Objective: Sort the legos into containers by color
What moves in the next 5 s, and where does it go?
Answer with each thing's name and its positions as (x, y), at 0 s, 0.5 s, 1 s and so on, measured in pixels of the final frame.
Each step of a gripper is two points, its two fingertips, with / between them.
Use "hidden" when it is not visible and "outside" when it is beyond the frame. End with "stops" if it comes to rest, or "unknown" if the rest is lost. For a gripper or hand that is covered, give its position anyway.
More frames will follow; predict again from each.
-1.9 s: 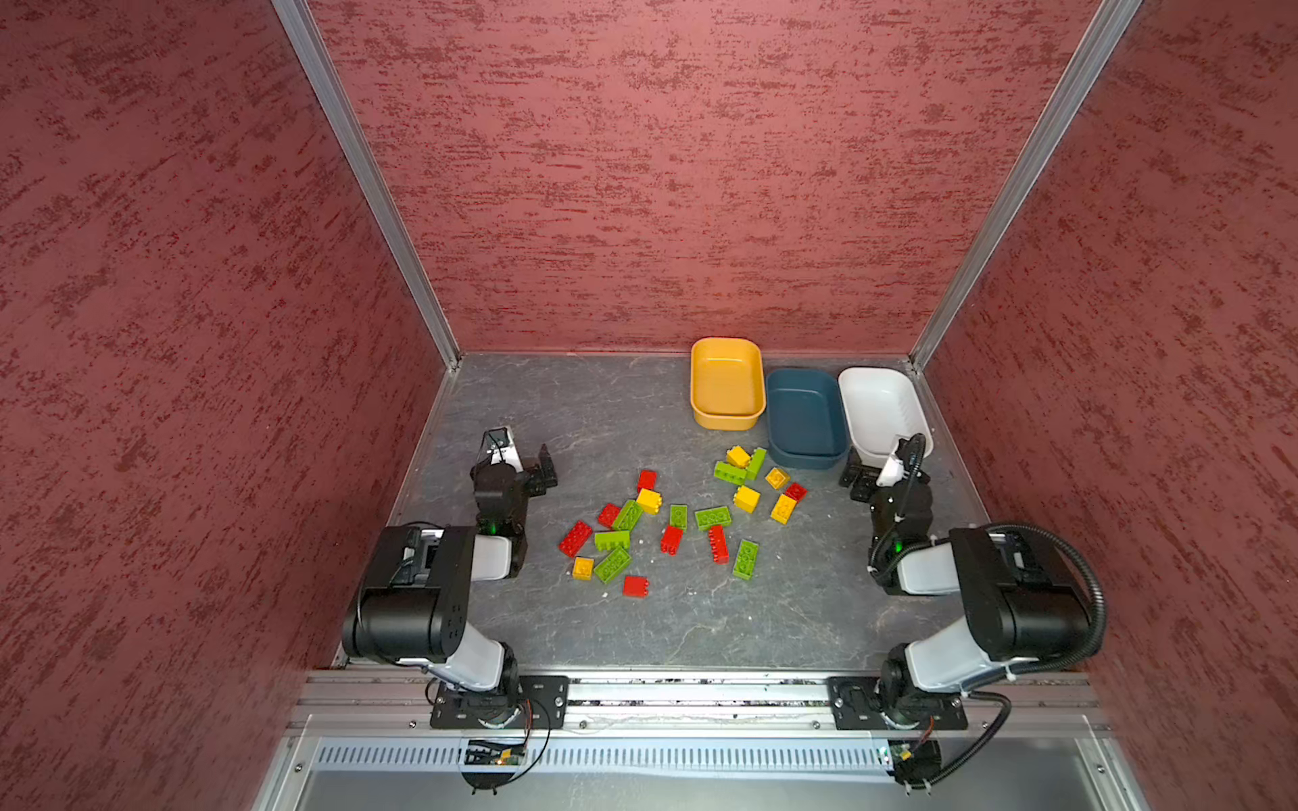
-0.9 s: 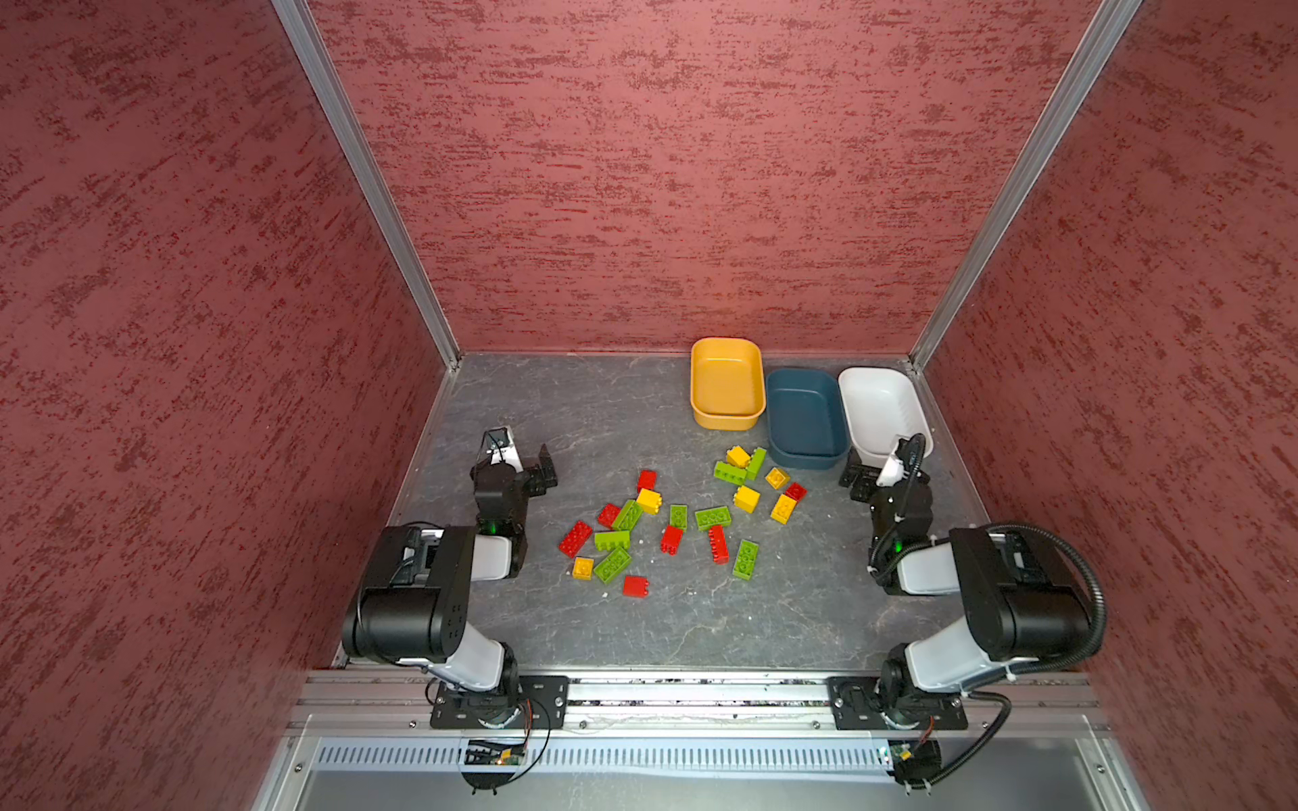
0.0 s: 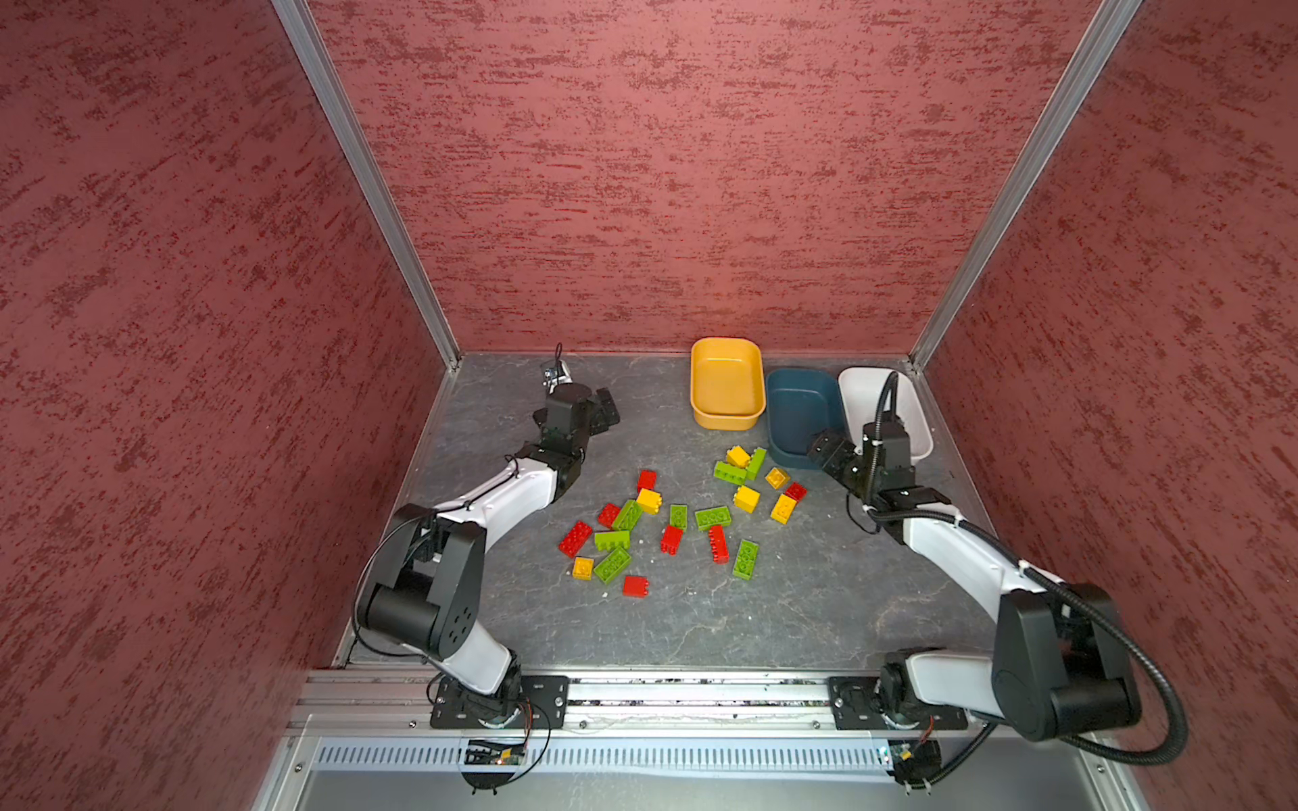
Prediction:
yellow rectangular lego brick: (783, 509) (783, 509) hidden hidden hidden (876, 423) stops
robot's left gripper: (560, 407)/(605, 392) (571, 427)/(615, 414) (576, 431)/(620, 419) (591, 426)/(637, 417) (605, 436)/(651, 428) (606, 443)/(652, 435) (611, 439)/(656, 432) (632, 440)/(678, 436) stops
robot's right gripper: (810, 438)/(845, 465) (769, 497)/(805, 512) (780, 509)/(795, 513) (862, 444)/(876, 450) (884, 414)/(898, 417) (873, 415)/(896, 421) (868, 414)/(913, 431) (823, 471)/(856, 499) (791, 485)/(820, 501) (789, 492)/(808, 497) (795, 492)/(811, 495)

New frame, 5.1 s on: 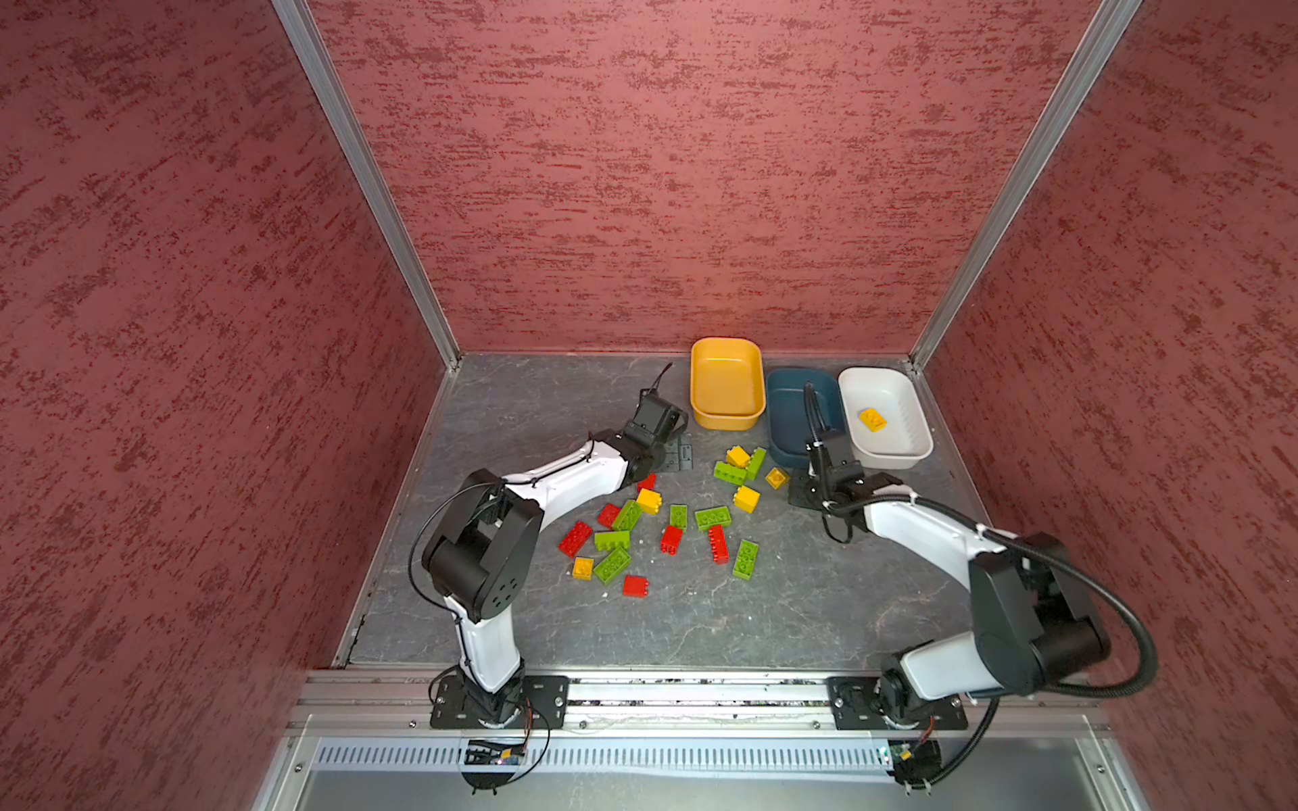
small red lego brick: hidden (791, 446) hidden hidden (787, 401) stops
long green lego brick: (746, 558) (746, 558) (746, 558) (746, 558) (745, 557) (741, 556) hidden hidden hidden (724, 401) (724, 401)
robot's left gripper: (639, 452)/(685, 451) (677, 453)/(724, 459) (711, 488)/(756, 511) (732, 513)/(763, 537) (740, 536)/(764, 558) (743, 549)/(755, 559) (729, 451)/(743, 455) (720, 378)/(733, 377) (717, 372)/(745, 367) (723, 372)/(765, 371) (677, 384)/(722, 383)
robot's right gripper: (793, 487)/(808, 489) (794, 424)/(807, 428) (791, 395)/(805, 399) (785, 393)/(809, 400) (824, 411)/(865, 431) (862, 431)/(905, 459) (838, 434)/(879, 459) (803, 439)/(843, 460) (787, 447)/(827, 464) (784, 450)/(824, 466) (759, 478)/(794, 487)

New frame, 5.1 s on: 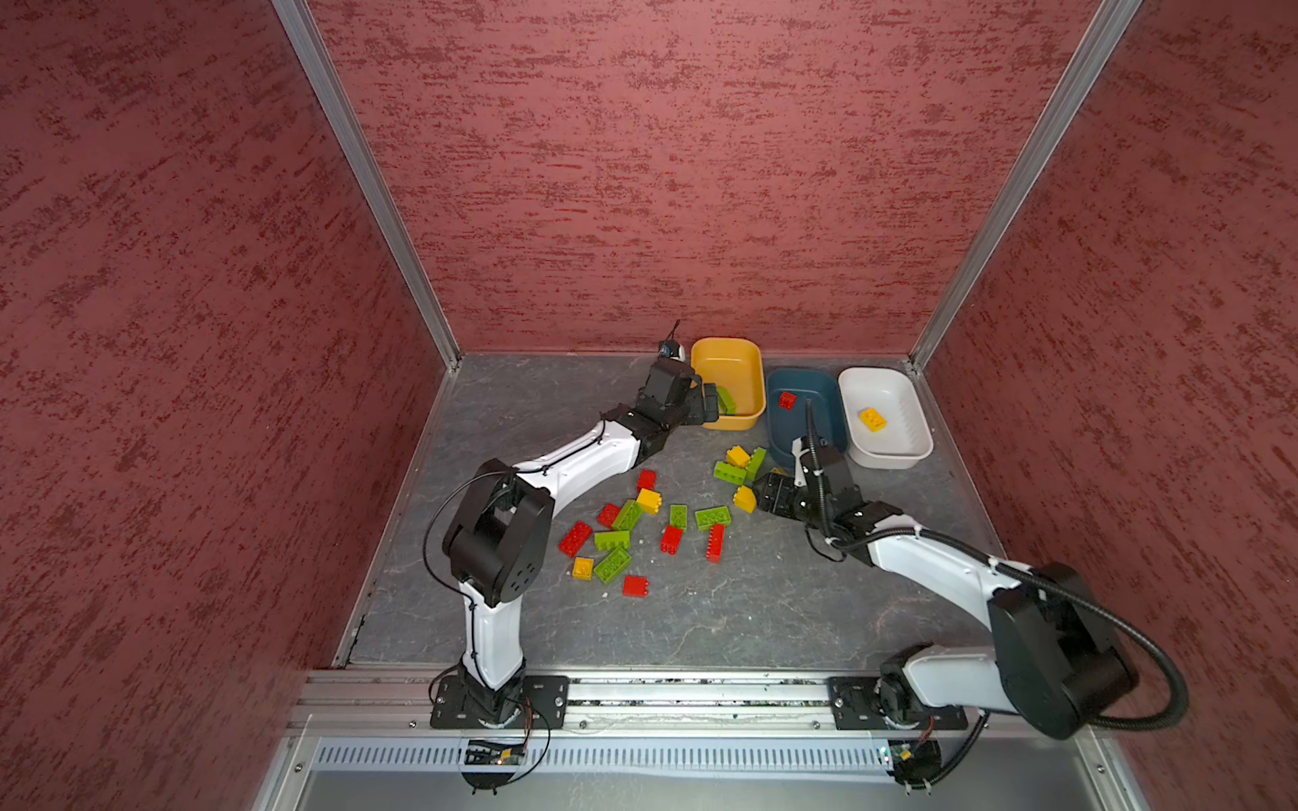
yellow square lego brick: (746, 499) hidden hidden hidden hidden hidden hidden (862, 426) hidden hidden (862, 426)
robot's left gripper: (668, 394)/(714, 392) (633, 428)/(680, 423) (627, 431)/(674, 424) (628, 430)/(674, 423) (637, 431)/(684, 426) (647, 427)/(694, 424) (642, 430)/(690, 427) (646, 431)/(693, 429) (654, 438)/(700, 437) stops
robot's right gripper: (752, 486)/(785, 494) (719, 498)/(755, 488) (719, 491)/(752, 487) (732, 493)/(752, 493) (801, 442)/(820, 445) (851, 425)/(869, 431) (859, 409)/(882, 416) (854, 409)/(887, 421) (804, 443)/(836, 449) (760, 484)/(791, 481) (759, 486)/(790, 475)

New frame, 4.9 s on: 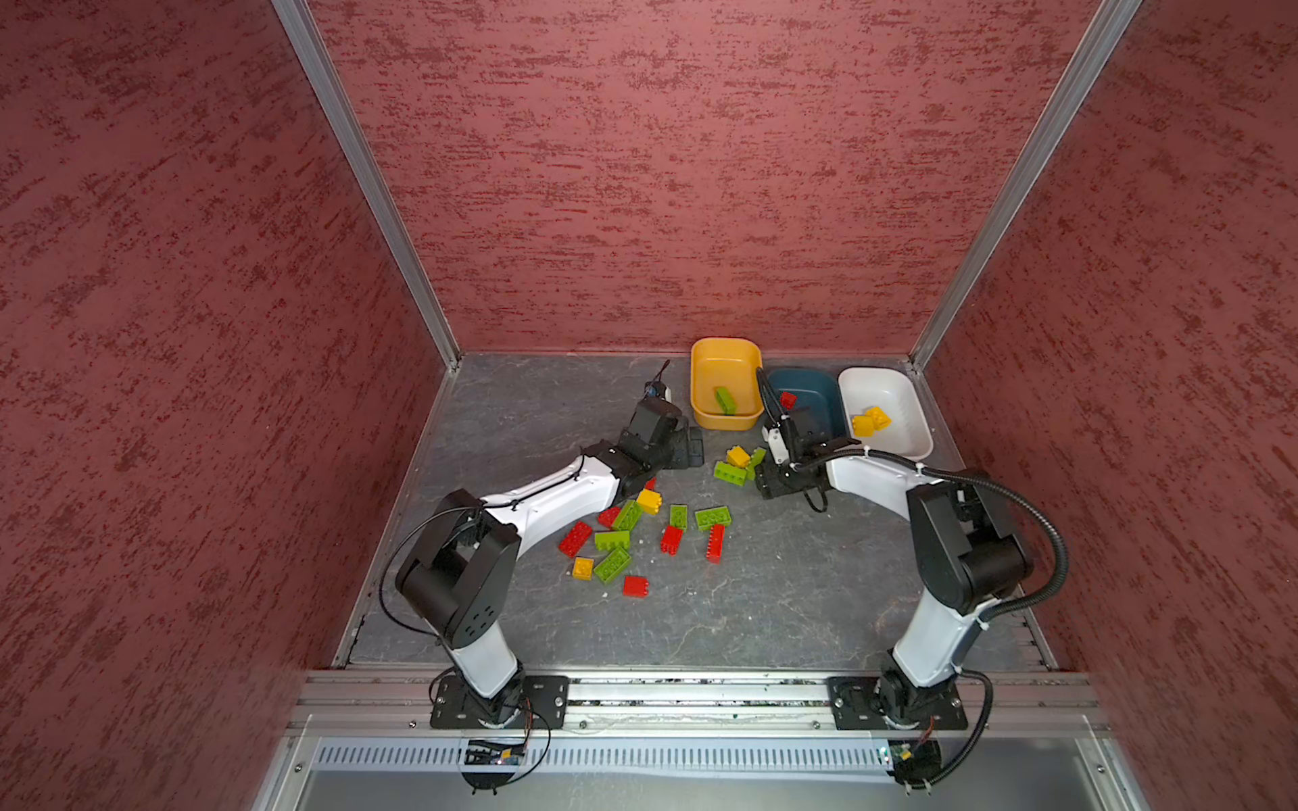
small yellow lego brick: hidden hidden hidden (819, 442) hidden hidden (898, 434) (898, 434) hidden hidden hidden
robot's left gripper: (654, 440)/(701, 439) (654, 440)/(700, 440) (658, 443)/(704, 444) (675, 444)/(721, 448) (687, 458)/(731, 465) (699, 468)/(742, 478) (702, 470)/(745, 481) (707, 466)/(747, 475) (714, 469)/(743, 475) (713, 450)/(742, 456) (715, 374)/(740, 372)
robot's right gripper: (759, 485)/(790, 477) (761, 486)/(780, 477) (762, 497)/(779, 490) (817, 438)/(834, 440) (883, 438)/(901, 446) (896, 427)/(917, 434) (892, 405)/(922, 416) (882, 400)/(924, 420) (871, 398)/(913, 417) (833, 407)/(874, 422) (803, 423)/(842, 435)

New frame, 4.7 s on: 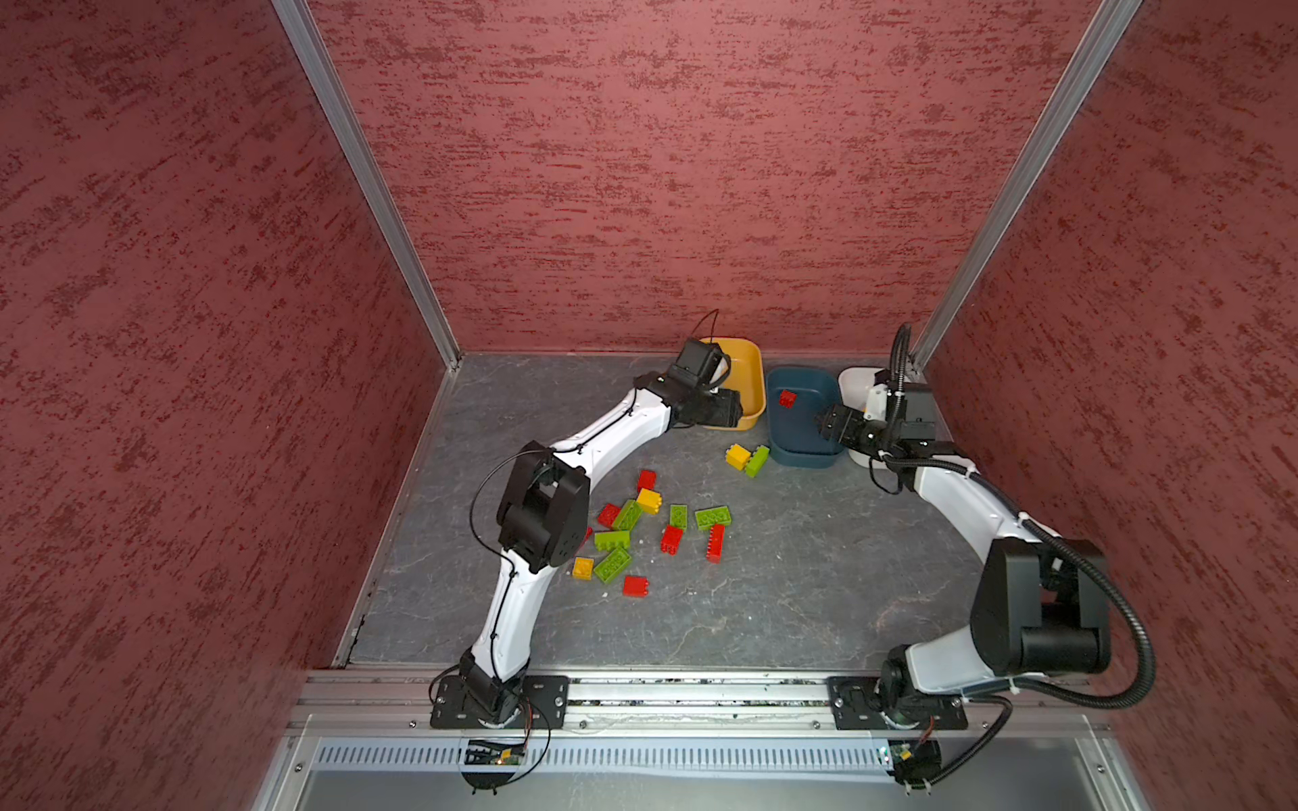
long green lego brick: (756, 462) (756, 462) (756, 462) (756, 462) (756, 462) hidden hidden hidden hidden (738, 414) (724, 380)
robot's left gripper: (711, 411)/(740, 413) (717, 372)/(742, 369) (712, 362)/(748, 354) (711, 359)/(751, 351) (680, 381)/(722, 375) (626, 404)/(670, 395) (625, 407)/(669, 398) (625, 408)/(668, 399) (624, 413)/(668, 404) (619, 432)/(664, 425) (643, 488)/(691, 492)
robot's right gripper: (817, 416)/(857, 430) (794, 425)/(833, 436) (779, 436)/(818, 445) (761, 443)/(800, 452) (752, 466)/(774, 473) (746, 457)/(766, 464) (749, 455)/(763, 460) (758, 472)/(773, 477) (758, 466)/(769, 468) (745, 450)/(755, 449) (727, 384)/(736, 385)

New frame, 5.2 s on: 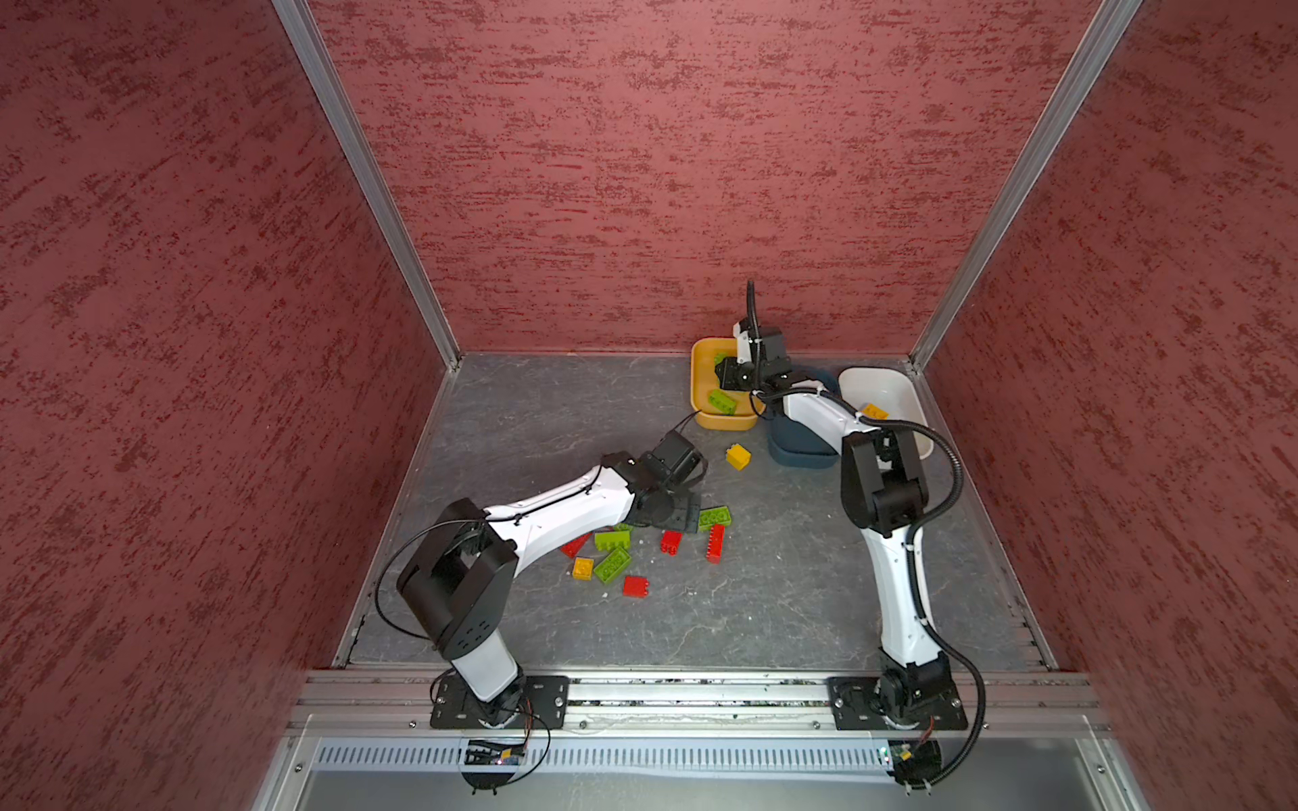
red rectangular lego brick: (671, 539) hidden hidden hidden hidden hidden (800, 410) (811, 425) (817, 436) stops
robot's left gripper: (647, 512)/(691, 519) (651, 544)/(685, 551) (655, 547)/(682, 554) (671, 542)/(686, 548) (709, 497)/(724, 503) (774, 440)/(788, 444) (793, 408)/(806, 408) (794, 415)/(815, 412) (787, 399)/(826, 395) (716, 408)/(758, 403) (629, 423)/(673, 409)
robot's right gripper: (719, 368)/(728, 368) (707, 374)/(729, 376) (744, 409)/(781, 413) (786, 434)/(827, 448) (812, 445)/(855, 467) (828, 450)/(870, 477) (837, 458)/(880, 487) (837, 461)/(880, 490) (806, 469)/(850, 485) (757, 511)/(795, 521) (705, 538)/(733, 536)

